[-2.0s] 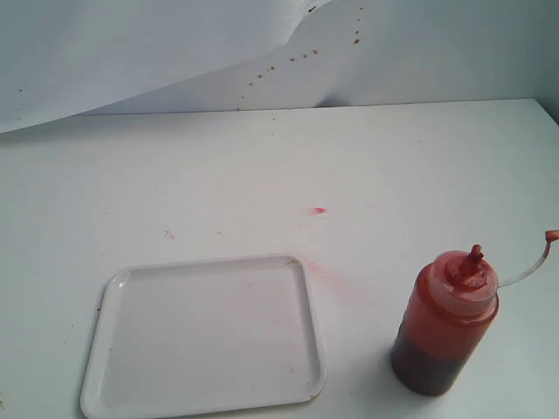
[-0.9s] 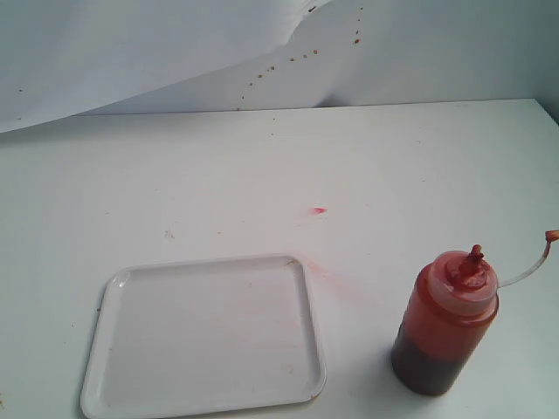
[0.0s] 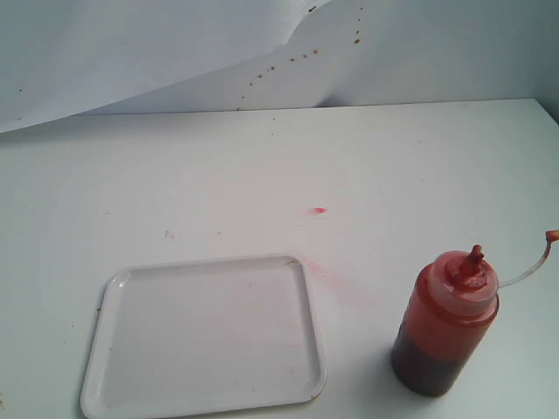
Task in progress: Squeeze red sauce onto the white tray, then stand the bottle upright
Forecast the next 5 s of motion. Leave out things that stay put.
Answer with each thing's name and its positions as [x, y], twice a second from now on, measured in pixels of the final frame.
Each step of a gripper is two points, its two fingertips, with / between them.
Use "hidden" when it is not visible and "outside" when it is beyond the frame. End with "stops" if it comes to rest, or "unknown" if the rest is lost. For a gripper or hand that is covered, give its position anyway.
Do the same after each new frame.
red sauce squeeze bottle: [445, 323] [445, 323] [445, 323] [445, 323] [445, 323] [445, 323] [445, 323] [448, 320] [460, 312] stops
robot's right gripper: outside outside outside outside [529, 288]/[529, 288] [489, 343]/[540, 326] [496, 325]/[555, 315] [501, 249]/outside [508, 178]/outside [555, 143]/outside [514, 251]/outside

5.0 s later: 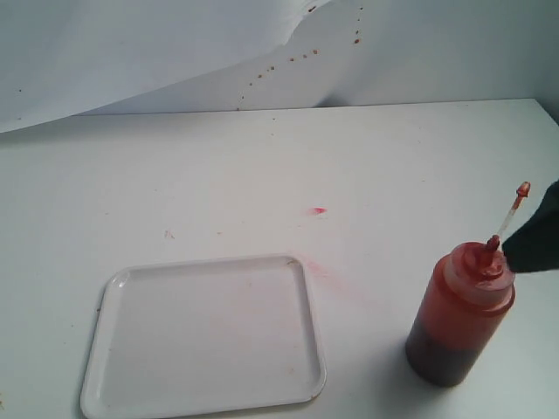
red sauce squeeze bottle: [460, 312] [460, 312] [460, 312] [462, 306] [451, 239] [421, 209] stops
robot's right gripper: [514, 251]/outside [440, 297]/[523, 272] [422, 297]/[502, 276] [434, 291]/[489, 277] [423, 227]/[478, 213] [390, 199]/[437, 183] [388, 198]/[438, 183] [382, 199]/[455, 178] [397, 206]/[473, 182] [394, 252]/[472, 215] [398, 258]/[477, 226]

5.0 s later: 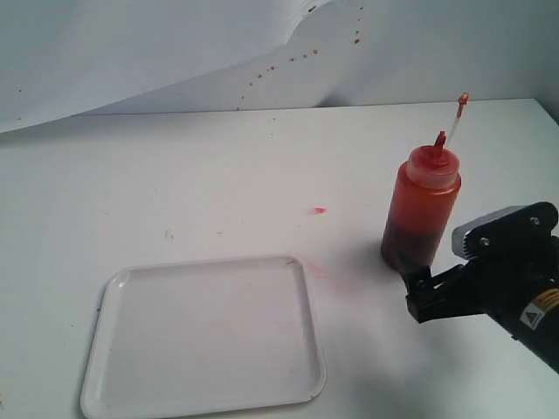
red sauce squeeze bottle: [421, 209] [421, 209] [421, 209] [421, 209] [421, 207] [419, 201] [418, 199] [419, 199] [424, 198] [436, 196] [438, 194]
robot's right gripper: [398, 258]/[477, 226] [397, 249]/[476, 218] [378, 257]/[449, 234] [369, 232]/[439, 214] [379, 229]/[451, 215] [368, 215]/[438, 203] [370, 228]/[439, 215] [376, 224]/[446, 213] [382, 223]/[454, 214] [397, 221]/[446, 216] [401, 217]/[450, 212]

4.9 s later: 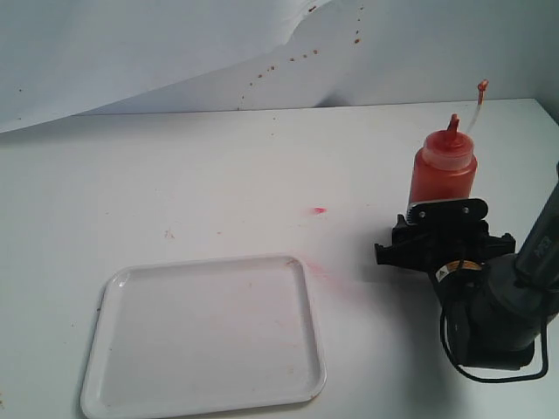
red sauce squeeze bottle: [439, 195] [433, 192] [427, 189] [405, 139] [397, 112] [350, 131] [302, 150] [290, 164] [279, 178] [269, 190] [267, 194]
robot's left gripper: outside outside outside outside outside outside outside outside [101, 208]/[139, 203] [188, 168]/[205, 147] [247, 202]/[268, 191]
robot's right gripper: [403, 220]/[453, 215] [398, 215]/[446, 209] [393, 216]/[441, 206] [369, 167]/[417, 146] [386, 145]/[430, 103] [386, 147]/[409, 95] [340, 127]/[339, 77] [333, 127]/[314, 88] [309, 141]/[287, 104] [307, 144]/[284, 107] [304, 145]/[280, 109]

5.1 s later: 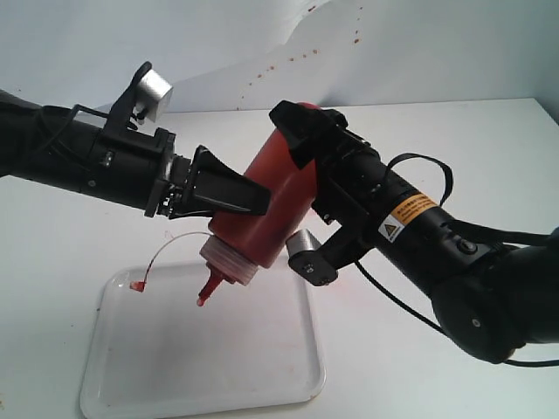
robot's left gripper: [245, 209]/[268, 203] [256, 219]/[273, 209] [258, 215]/[274, 205] [258, 214]/[274, 205] [259, 213]/[274, 203] [259, 213]/[274, 203] [263, 189]/[283, 174] [273, 219]/[296, 214] [277, 201]/[293, 191] [277, 200]/[293, 191] [278, 195]/[294, 184]
robot's right gripper: [304, 146]/[280, 110] [304, 151]/[280, 115] [306, 149]/[283, 113] [306, 148]/[283, 111] [306, 147]/[283, 110] [307, 147]/[284, 110] [307, 147]/[283, 111] [308, 147]/[285, 110] [309, 142]/[286, 105] stops

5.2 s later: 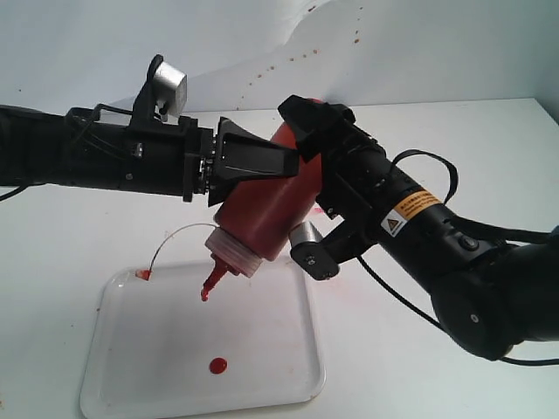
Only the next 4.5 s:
red sauce squeeze bottle: [273, 188] [273, 188] [271, 190] [270, 192] [270, 192] [273, 190] [274, 189] [286, 168] [318, 126] [384, 135]
robot's left gripper: [279, 184]/[299, 164] [279, 179]/[295, 167] [278, 180]/[295, 169] [278, 183]/[295, 173] [278, 184]/[294, 174] [272, 188]/[299, 175] [240, 161]/[267, 146] [159, 191]/[197, 165] [166, 187]/[166, 186] [80, 171]/[80, 171]
robot's right gripper: [311, 142]/[288, 104] [310, 143]/[288, 105] [310, 143]/[287, 105] [309, 144]/[286, 107] [309, 145]/[286, 108] [312, 145]/[290, 107] [313, 145]/[291, 106] [322, 152]/[321, 101] [308, 153]/[354, 110] [372, 174]/[424, 154]

